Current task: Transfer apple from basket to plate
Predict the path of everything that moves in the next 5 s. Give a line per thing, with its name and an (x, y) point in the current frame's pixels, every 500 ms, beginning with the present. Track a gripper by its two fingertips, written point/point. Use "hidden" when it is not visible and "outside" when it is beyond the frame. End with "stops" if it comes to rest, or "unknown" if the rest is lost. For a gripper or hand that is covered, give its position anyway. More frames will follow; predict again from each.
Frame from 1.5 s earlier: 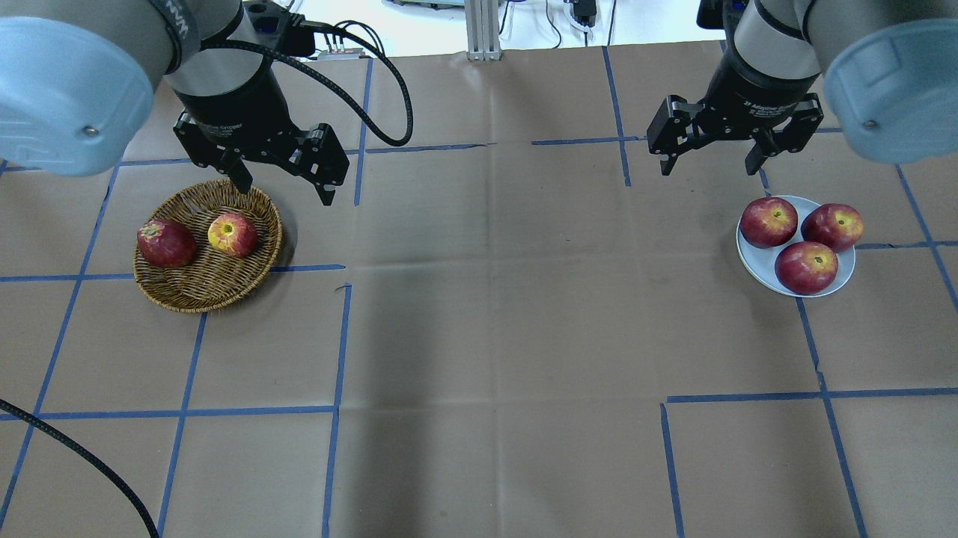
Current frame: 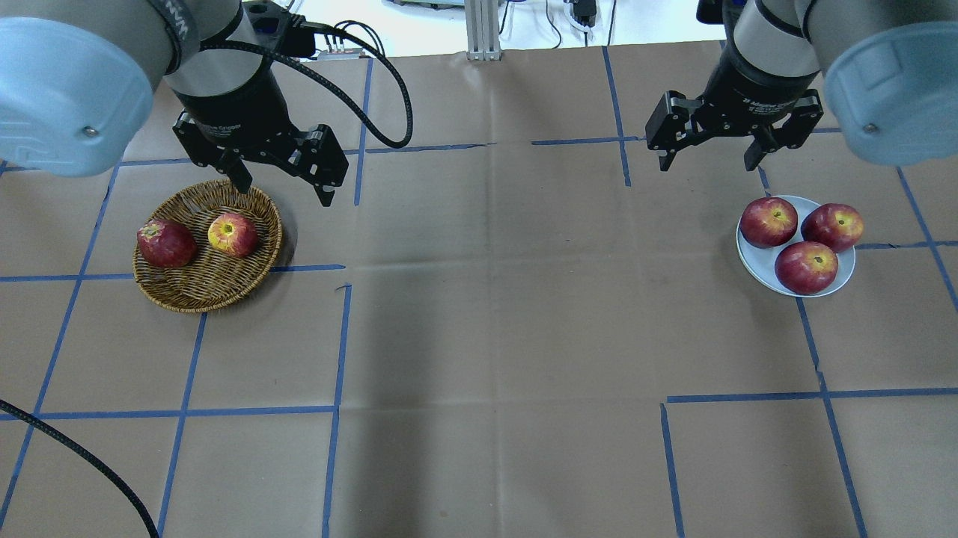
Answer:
red-yellow apple: (232, 235) (232, 235) (232, 235) (232, 235) (232, 235) (232, 235) (236, 233) (278, 225) (393, 209) (476, 238) (491, 244)
robot's left gripper: (252, 188)/(327, 199) (230, 198)/(301, 215) (181, 223)/(244, 242) (173, 250)/(227, 265) (189, 245)/(236, 260) (207, 234)/(250, 248) (219, 227)/(258, 239) (254, 216)/(281, 221) (376, 200)/(407, 203) (473, 232)/(502, 235) (477, 239)/(510, 243)

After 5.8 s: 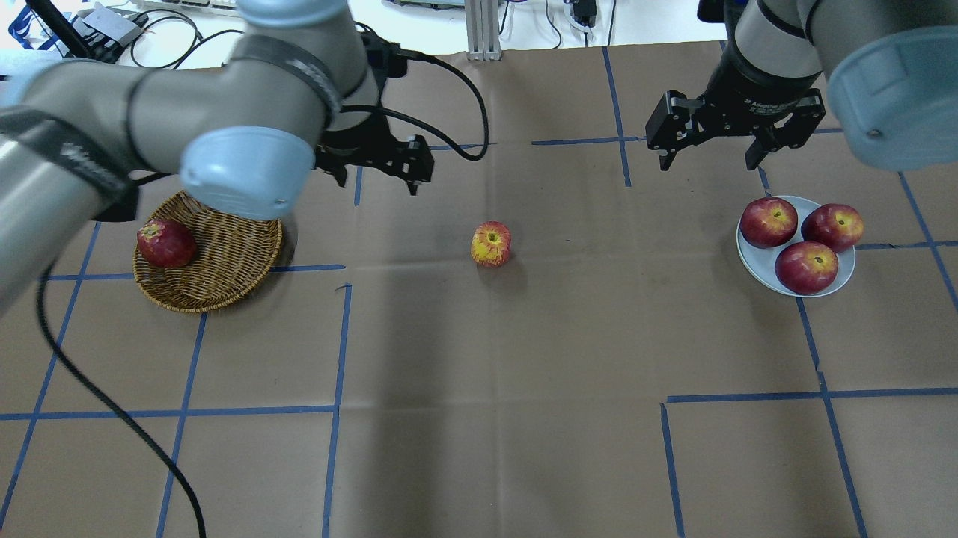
red-yellow apple: (491, 244) (491, 244) (491, 244) (491, 244) (491, 244) (494, 244) (496, 235) (525, 190) (644, 149) (758, 152) (814, 183)
robot's left gripper: (351, 182)/(415, 188) (196, 196)/(272, 207) (189, 208)/(263, 218) (202, 207)/(273, 216) (206, 210)/(277, 219) stops
robot's right gripper: (666, 162)/(745, 162) (651, 153)/(729, 156) (543, 175)/(611, 178) (482, 203)/(539, 205) (472, 229)/(523, 231) (478, 244)/(524, 246) (486, 236)/(516, 237) (503, 188)/(536, 190) (625, 142)/(662, 141) (745, 148)/(784, 143) (805, 191)/(841, 184)

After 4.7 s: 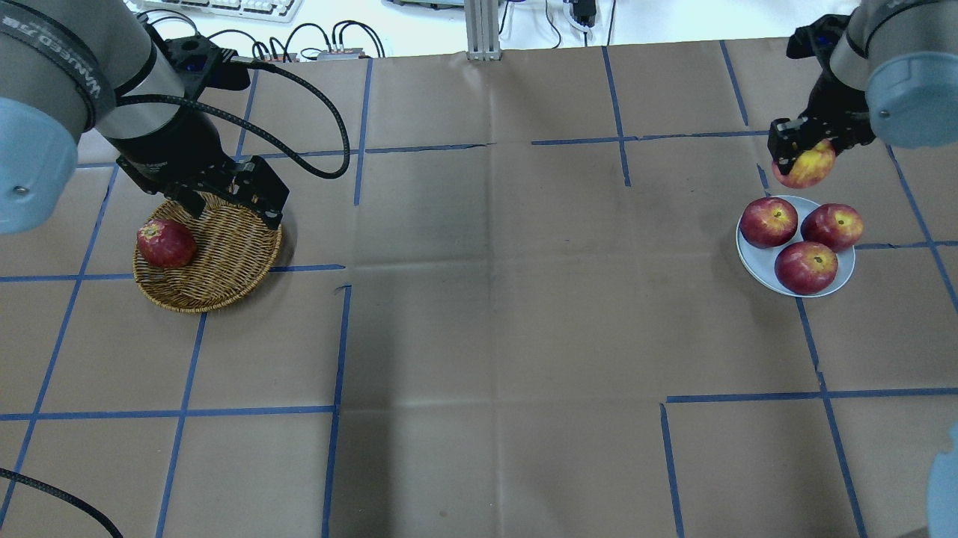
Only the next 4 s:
red-yellow apple: (804, 163) (823, 200) (822, 215) stops
robot's right gripper: (785, 166)/(823, 160) (806, 203)/(841, 198) (802, 216)/(836, 211) (805, 218)/(840, 213) (805, 211)/(860, 203) (818, 167)/(884, 157) (766, 143)/(840, 135) (690, 154)/(769, 150) (674, 160)/(753, 155)

